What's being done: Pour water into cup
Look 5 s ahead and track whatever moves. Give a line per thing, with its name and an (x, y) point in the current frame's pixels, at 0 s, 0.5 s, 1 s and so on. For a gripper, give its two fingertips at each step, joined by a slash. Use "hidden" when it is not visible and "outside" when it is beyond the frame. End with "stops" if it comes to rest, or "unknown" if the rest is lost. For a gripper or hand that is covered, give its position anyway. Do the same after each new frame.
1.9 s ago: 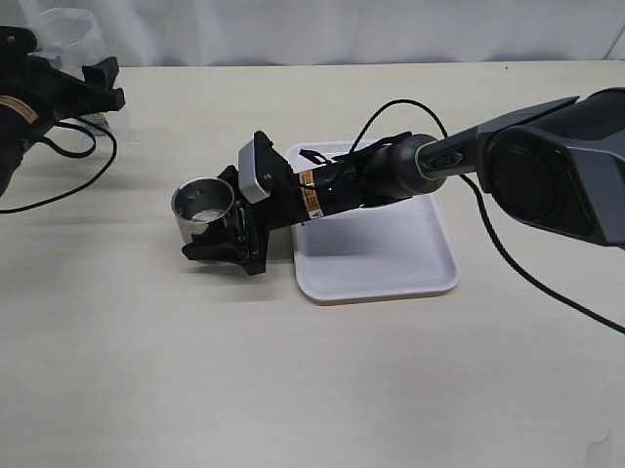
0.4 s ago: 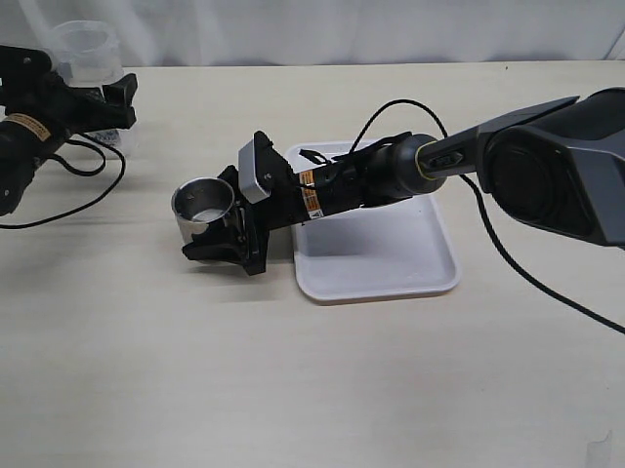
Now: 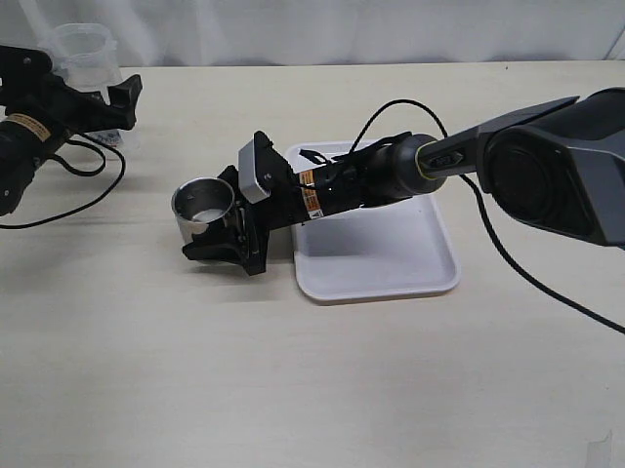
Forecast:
stainless steel cup: (206, 217) (206, 217) (206, 217) (206, 217) (206, 217) (206, 217) (204, 211) (210, 182) (251, 150) (330, 149) (372, 168)
robot's left gripper: (66, 64)/(139, 78) (68, 73)/(141, 88) (67, 74)/(140, 88) (63, 70)/(138, 85) (56, 75)/(132, 89) (31, 69)/(113, 76) (9, 47)/(99, 62) stops
robot's right gripper: (181, 252)/(185, 205) (181, 252)/(185, 205) (181, 252)/(185, 205) (181, 252)/(185, 205) (181, 252)/(185, 205) (181, 252)/(185, 205) (181, 251)/(185, 204) (173, 220)/(176, 169) (225, 182)/(229, 135) (306, 176)/(315, 133) (341, 194)/(354, 155)

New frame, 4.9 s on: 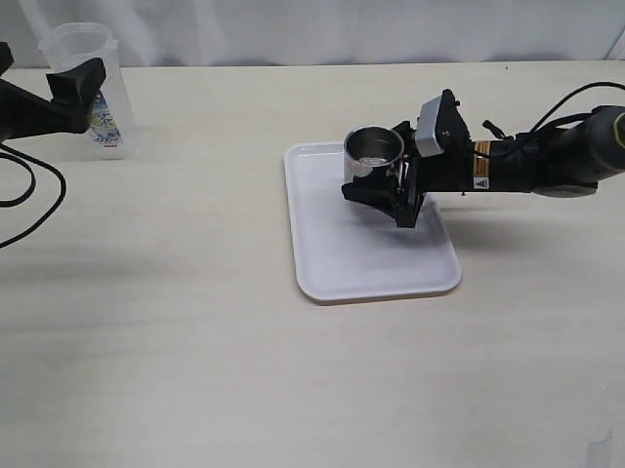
stainless steel cup: (372, 167) (371, 175) (370, 183) stops
robot's left gripper: (11, 46)/(102, 63) (11, 45)/(102, 61) (11, 44)/(102, 61) (11, 44)/(102, 61) (11, 44)/(102, 61) (11, 44)/(102, 61) (11, 44)/(102, 61) (13, 42)/(103, 59) outside/(81, 30) outside outside
robot's right gripper: (341, 190)/(354, 150) (339, 203)/(353, 166) (338, 202)/(355, 162) (336, 199)/(357, 161) (335, 194)/(357, 148) (353, 161)/(363, 102) (407, 95)/outside outside outside stops

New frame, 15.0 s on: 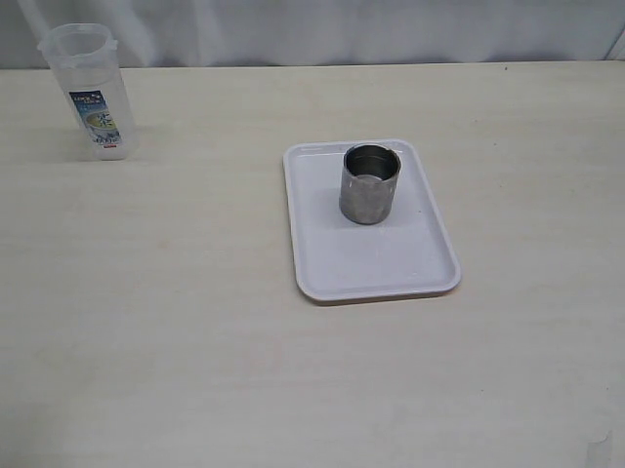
robot's right gripper: outside outside outside outside (623, 291)/outside (617, 296)/outside (617, 296)/outside (617, 296)/outside outside stops

